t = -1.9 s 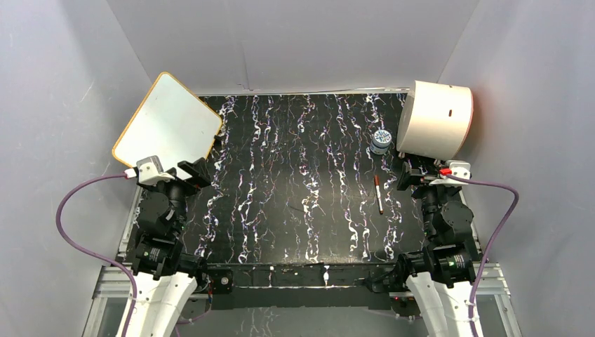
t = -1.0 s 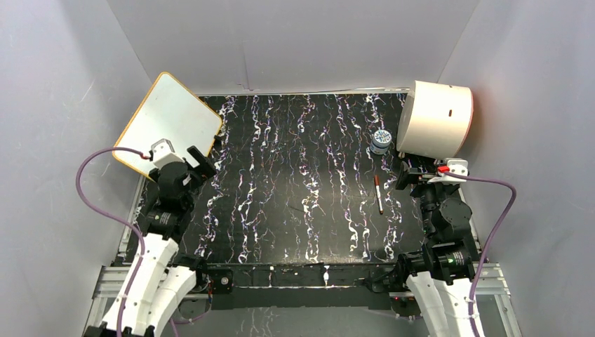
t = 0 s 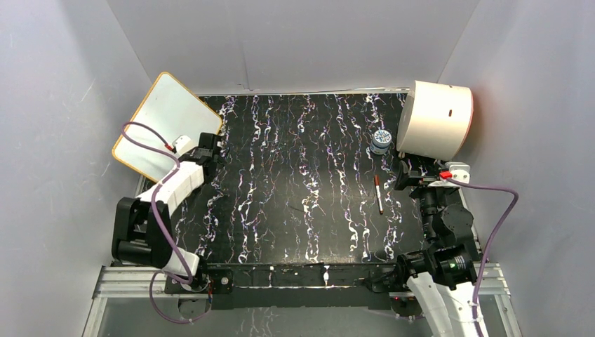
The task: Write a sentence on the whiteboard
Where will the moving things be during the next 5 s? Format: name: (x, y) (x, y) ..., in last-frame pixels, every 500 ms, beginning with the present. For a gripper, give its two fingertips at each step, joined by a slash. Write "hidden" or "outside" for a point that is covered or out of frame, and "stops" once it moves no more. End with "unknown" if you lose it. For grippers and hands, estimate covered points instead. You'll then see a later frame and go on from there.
yellow-framed whiteboard: (169, 133) (169, 133) (168, 132) (169, 130) (203, 127) (246, 129) (273, 137) (282, 140) stops
robot's left gripper: (195, 185)/(213, 166) (198, 180)/(211, 166) (197, 180)/(204, 171) (197, 177)/(199, 175) (209, 178)/(211, 176) (246, 180)/(249, 179) (267, 188)/(270, 188) (274, 193)/(277, 192) (275, 197)/(283, 194) (274, 198)/(288, 195) (254, 175)/(279, 175)
robot's right gripper: (402, 160)/(435, 161) (398, 161)/(431, 161) (397, 160)/(429, 160) (397, 160)/(429, 160) (396, 161)/(428, 160) (394, 161)/(426, 159) (392, 161)/(424, 159) (392, 161)/(424, 159) (392, 161)/(424, 159) (392, 161)/(424, 160) (389, 159)/(419, 161)

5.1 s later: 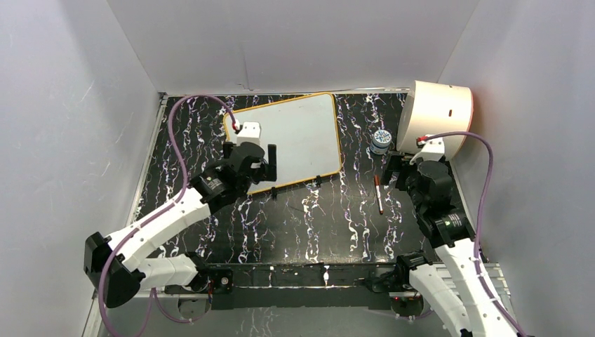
white marker pen: (378, 195) (378, 195) (378, 195) (378, 195) (379, 195) (376, 195) (361, 193) (333, 187) (303, 185) (290, 186) (289, 186)
red marker cap: (377, 180) (377, 180) (377, 180) hidden hidden hidden hidden (326, 175) (294, 176) (280, 178) (279, 177)
robot's left gripper: (243, 161)/(271, 163) (212, 154)/(243, 154) (202, 157)/(233, 158) (208, 157)/(239, 158) (209, 157)/(238, 157) (213, 156)/(242, 157) (233, 160)/(259, 160) (254, 170)/(276, 165) (271, 178)/(289, 167) (277, 181)/(288, 172) (283, 176)/(284, 175)
robot's right gripper: (384, 164)/(414, 166) (371, 179)/(398, 181) (371, 186)/(397, 191) (375, 193)/(390, 198) (377, 198)/(388, 201) (378, 195)/(378, 195) (364, 192)/(364, 192) (334, 194)/(334, 194) (305, 194)/(306, 194) (292, 192)/(293, 191) (291, 188)/(292, 188)

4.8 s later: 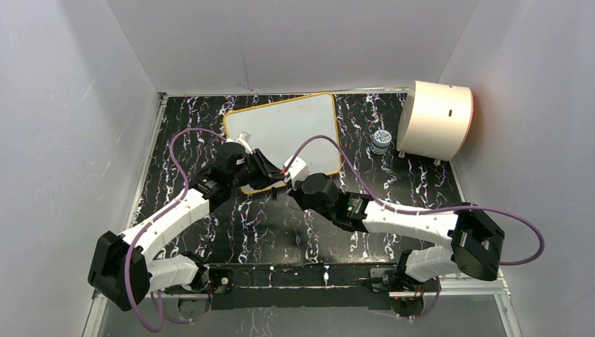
white marker pen: (289, 185) (288, 188) (295, 185) (299, 177) (299, 176) (299, 176) (300, 177) (300, 178) (301, 180) (301, 184) (303, 187)
robot's left gripper: (283, 176)/(286, 174) (281, 179)/(282, 177) (280, 175)/(281, 173) (284, 168)/(284, 166) (285, 168)/(285, 166) (286, 168)/(286, 166) (287, 169)/(287, 167) (288, 170)/(289, 168) (288, 169)/(289, 167) (287, 174)/(287, 172) (272, 164)/(272, 162)
robot's right gripper: (292, 188)/(292, 188) (288, 193)/(294, 188) (297, 187)/(308, 180) (295, 181)/(302, 178) (294, 178)/(299, 175) (294, 176)/(297, 174) (294, 177)/(297, 175) (295, 177)/(297, 176) (298, 178)/(299, 177) (298, 183)/(299, 182) (306, 189)/(307, 188)

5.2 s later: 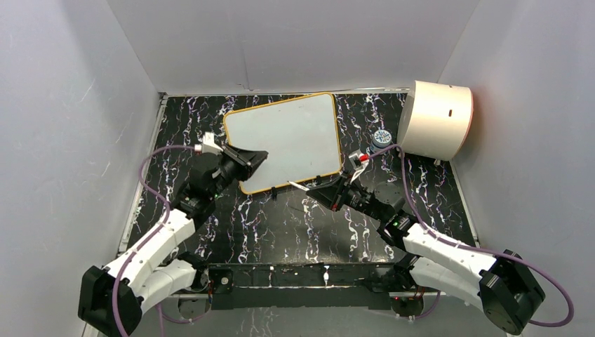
white marker pen: (304, 188) (309, 188) (312, 184) (313, 185) (312, 186) (312, 180) (317, 174) (320, 175) (320, 175) (320, 176) (320, 168)
robot's left gripper: (265, 154)/(266, 152) (228, 136)/(230, 135) (199, 155)/(201, 153) (206, 171)/(208, 169) (204, 176)/(212, 171) (190, 160)/(206, 149) (193, 126)/(211, 116) (215, 114)/(227, 108) (231, 113)/(235, 111) (237, 125)/(238, 125) (243, 133)/(244, 133)
robot's right gripper: (307, 189)/(308, 188) (311, 189)/(312, 188) (316, 186)/(317, 185) (316, 186)/(317, 185) (314, 187)/(315, 186) (313, 183)/(314, 182) (318, 176)/(320, 175) (322, 176)/(323, 175) (322, 177)/(324, 175) (323, 178)/(325, 177) (322, 170)/(324, 169)

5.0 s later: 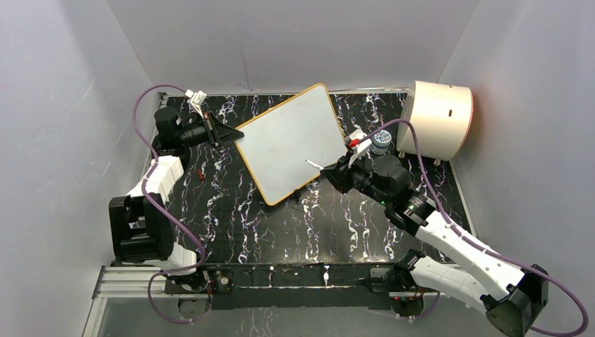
yellow-framed whiteboard: (293, 143) (294, 145) (294, 145) (294, 145) (294, 145) (298, 147) (304, 151) stops
white marker pen: (320, 168) (317, 170) (314, 168) (310, 165) (297, 164) (283, 162) (276, 160) (273, 161) (268, 161) (264, 161) (262, 160)
robot's left gripper: (244, 133)/(244, 134) (244, 139)/(245, 139) (243, 140)/(244, 140) (243, 140)/(244, 140) (243, 140)/(244, 141) (244, 140)/(245, 140) (254, 142)/(254, 142) stops
robot's right gripper: (322, 169)/(324, 168) (317, 171)/(319, 170) (311, 169)/(313, 167) (309, 165)/(311, 164) (302, 164)/(303, 162) (283, 162)/(285, 160) (275, 158)/(277, 156) (276, 158)/(278, 156) (270, 156)/(272, 154) (266, 158)/(268, 156) (265, 158)/(267, 156)

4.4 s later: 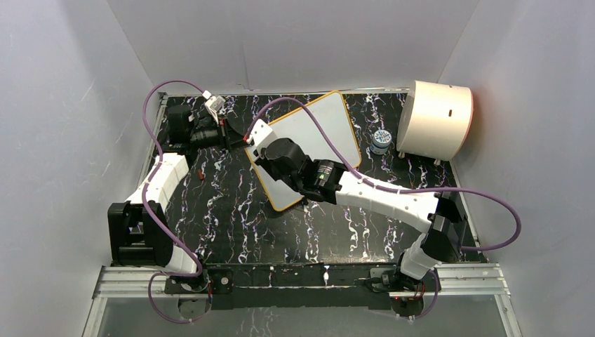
robot's right gripper: (266, 158)/(268, 156) (265, 158)/(267, 157) (264, 157)/(266, 155) (263, 156)/(265, 154) (261, 156)/(263, 154) (261, 155)/(263, 154) (262, 157)/(264, 155) (265, 161)/(266, 160) (265, 166)/(267, 164) (265, 170)/(267, 168) (267, 164)/(268, 162)

